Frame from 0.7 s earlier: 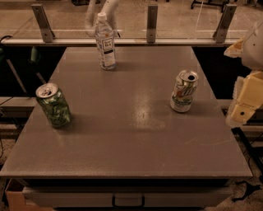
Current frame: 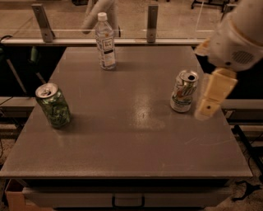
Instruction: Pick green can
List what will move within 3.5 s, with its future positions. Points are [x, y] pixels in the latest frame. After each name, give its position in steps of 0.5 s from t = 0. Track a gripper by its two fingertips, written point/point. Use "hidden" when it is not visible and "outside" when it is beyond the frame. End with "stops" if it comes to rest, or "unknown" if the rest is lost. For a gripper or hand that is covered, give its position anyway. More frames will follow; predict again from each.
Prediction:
robot gripper: [201, 117]/[196, 51] [161, 112]/[156, 49] [120, 107]/[116, 46] [106, 112]/[102, 54] [85, 116]/[79, 62] [67, 119]/[62, 71] [55, 116]/[54, 80] [46, 114]/[49, 86]

